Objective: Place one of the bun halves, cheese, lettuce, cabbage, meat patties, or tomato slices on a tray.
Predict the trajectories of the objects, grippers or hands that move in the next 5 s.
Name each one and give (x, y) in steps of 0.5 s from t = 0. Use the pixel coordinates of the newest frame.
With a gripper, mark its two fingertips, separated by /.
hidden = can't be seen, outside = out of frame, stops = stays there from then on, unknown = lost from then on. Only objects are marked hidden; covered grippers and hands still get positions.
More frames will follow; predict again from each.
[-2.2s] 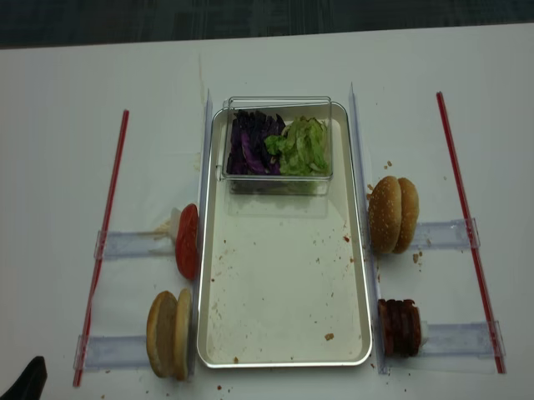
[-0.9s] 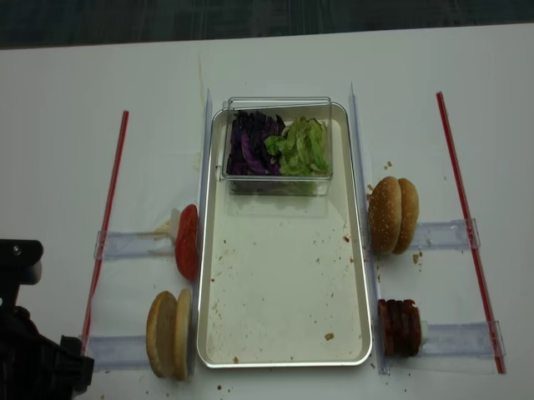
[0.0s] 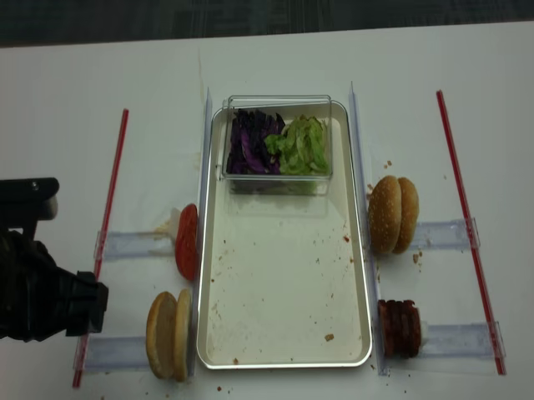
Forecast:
plain bottom bun half: (182, 334) (182, 334) (182, 334) (182, 334) (182, 334) (182, 334) (180, 335) (179, 334) (182, 316) (190, 283) (179, 271)
black robot gripper: (90, 331)/(98, 328) (136, 334)/(149, 330) (171, 327)/(193, 321) (180, 327)/(211, 331) (174, 334)/(218, 338) (171, 335)/(204, 338) (171, 334)/(194, 336) (173, 332)/(186, 334) (176, 313)/(189, 315) (182, 280)/(195, 281) (171, 267)/(185, 269)

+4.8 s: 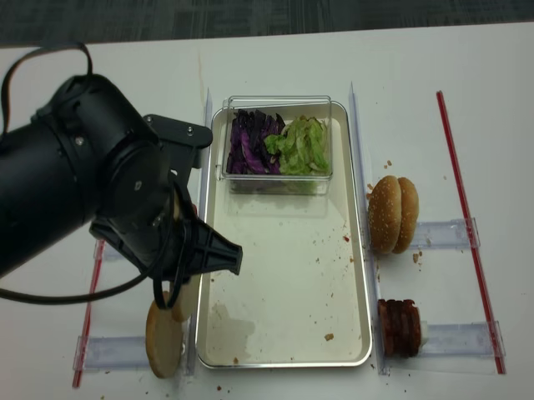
plain bottom bun half: (186, 278) (170, 257) (160, 239) (260, 213) (288, 190) (288, 215) (287, 241) (286, 250) (284, 248) (282, 268) (282, 276)
black robot gripper: (179, 275)/(192, 277) (162, 255)/(175, 256) (150, 238)/(163, 240) (246, 214)/(258, 211) (274, 193)/(285, 188) (274, 217)/(285, 212) (274, 241)/(285, 236) (273, 249)/(283, 245) (271, 247)/(282, 243) (251, 256)/(287, 251) (244, 258)/(294, 251)

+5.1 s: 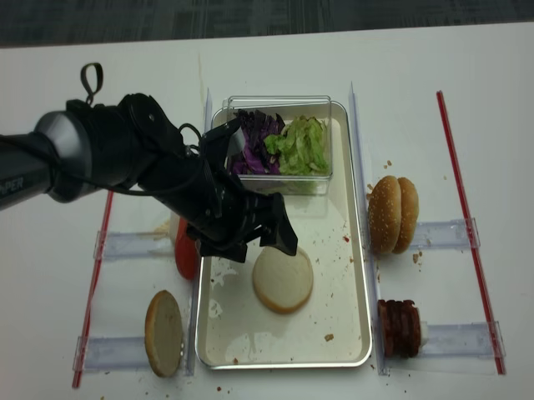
black robot gripper: (243, 258)/(295, 250) (252, 218)/(304, 211) (264, 195)/(306, 186) (224, 225)/(248, 220) (172, 248)/(185, 244) (137, 255)/(148, 252) (102, 263)/(111, 261) (66, 271)/(74, 269) (56, 353)/(62, 351) (45, 350)/(50, 351) (43, 348)/(48, 348)

